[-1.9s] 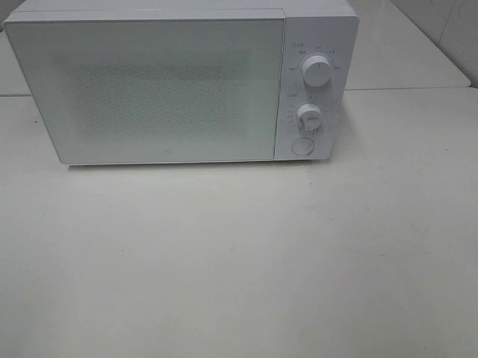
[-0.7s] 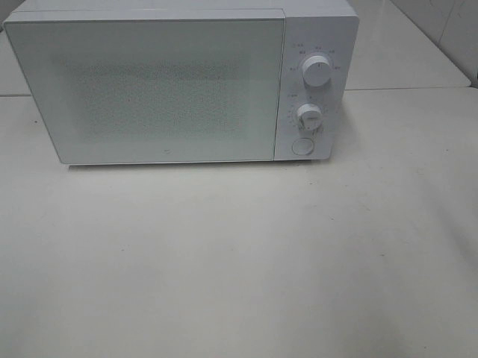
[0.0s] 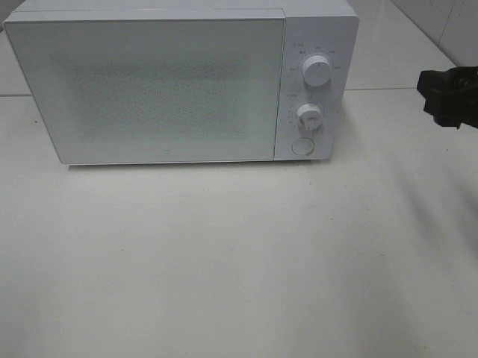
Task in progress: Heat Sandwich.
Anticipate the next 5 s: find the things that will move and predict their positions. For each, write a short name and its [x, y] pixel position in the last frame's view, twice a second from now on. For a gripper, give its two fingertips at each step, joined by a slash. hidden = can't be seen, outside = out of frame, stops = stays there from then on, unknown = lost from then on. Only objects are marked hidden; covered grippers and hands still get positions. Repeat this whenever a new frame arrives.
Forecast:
black robot gripper: [422, 78]/[427, 73] [384, 107]/[389, 103] [343, 131]/[349, 128] [305, 154]/[312, 152] [307, 147]/[312, 148] [316, 139]/[319, 144] [326, 147]/[327, 153] [322, 165]/[323, 171] [312, 165]/[313, 171] [302, 150]/[303, 155] [302, 144]/[303, 150]

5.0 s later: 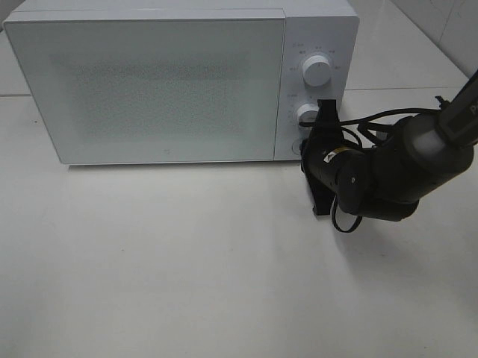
white microwave door: [153, 89] [153, 93] [151, 104] [125, 139] [85, 167] [80, 172] stops
black robot gripper: [302, 144]/[303, 150] [297, 143]/[298, 149] [297, 141]/[298, 147] [297, 141]/[298, 147] [297, 140]/[298, 146] [297, 140]/[298, 146] [297, 146]/[297, 152] [300, 152]/[302, 156] [294, 151]/[295, 156] [285, 148]/[286, 154] [294, 148]/[296, 152]

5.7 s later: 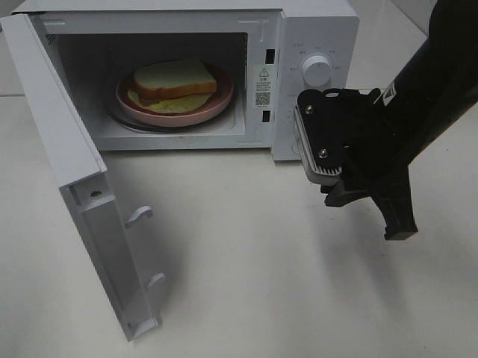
pink plate: [175, 95] [175, 95] [175, 95] [175, 95] [175, 95] [175, 95] [175, 95] [175, 95] [183, 92] [183, 92] [182, 105]
sandwich: [173, 85] [173, 85] [173, 85] [173, 85] [173, 85] [173, 85] [173, 85] [173, 85] [184, 87] [184, 87] [184, 100]
black robot gripper: [306, 148]/[311, 148] [305, 140]/[312, 160] [292, 117]/[302, 159] [251, 95]/[259, 142] [213, 83]/[219, 128] [184, 76]/[190, 118] [172, 84]/[176, 123] [178, 98]/[181, 130] [183, 114]/[184, 124] [184, 116]/[184, 123] [189, 129]/[189, 136]

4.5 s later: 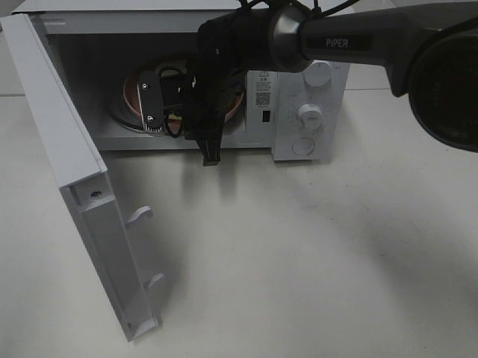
pink plate: [183, 92] [182, 105] [181, 118] [183, 122] [188, 127] [208, 132] [239, 146] [272, 152] [316, 157] [379, 159] [447, 150]
sandwich: [184, 87] [184, 100] [184, 113] [186, 117] [192, 121] [211, 127] [241, 139] [274, 144] [320, 148] [386, 151] [458, 143]
black robot gripper: [184, 116]/[184, 123] [189, 129]/[189, 136] [193, 141]/[193, 149] [201, 145]/[203, 154] [213, 149]/[215, 158] [239, 155]/[241, 164] [280, 170]/[281, 179] [322, 178]/[324, 188] [377, 185]/[379, 196] [448, 189]/[450, 200] outside

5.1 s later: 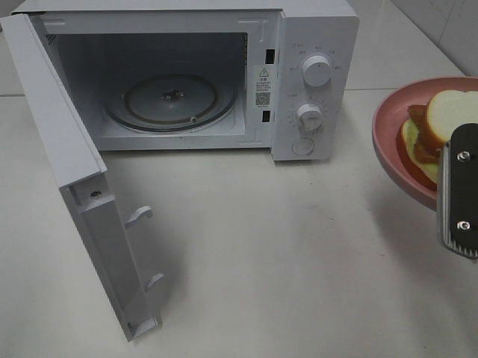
pink plate: [462, 148] [472, 158] [477, 172] [477, 181] [477, 177] [477, 186] [477, 206] stops
sandwich: [474, 140] hidden hidden [477, 175] hidden hidden hidden hidden hidden hidden [477, 202]
black robot gripper: outside outside [477, 218]/[477, 227] [458, 211]/[460, 220] [453, 199]/[455, 208] [463, 205]/[465, 214] [454, 219]/[455, 227] [453, 223]/[453, 232] [456, 213]/[449, 238] [458, 196]/[441, 239] [461, 180]/[440, 227]

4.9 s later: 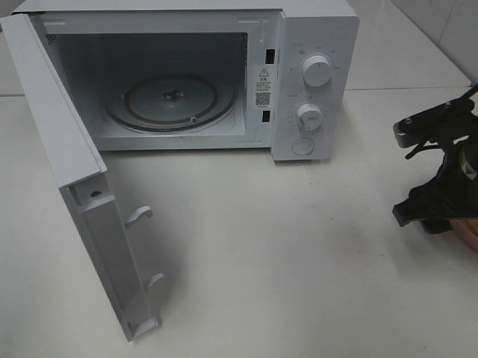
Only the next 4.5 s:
black robot gripper: [457, 182]/[437, 229] [475, 171]/[454, 217] outside outside outside outside outside outside outside outside

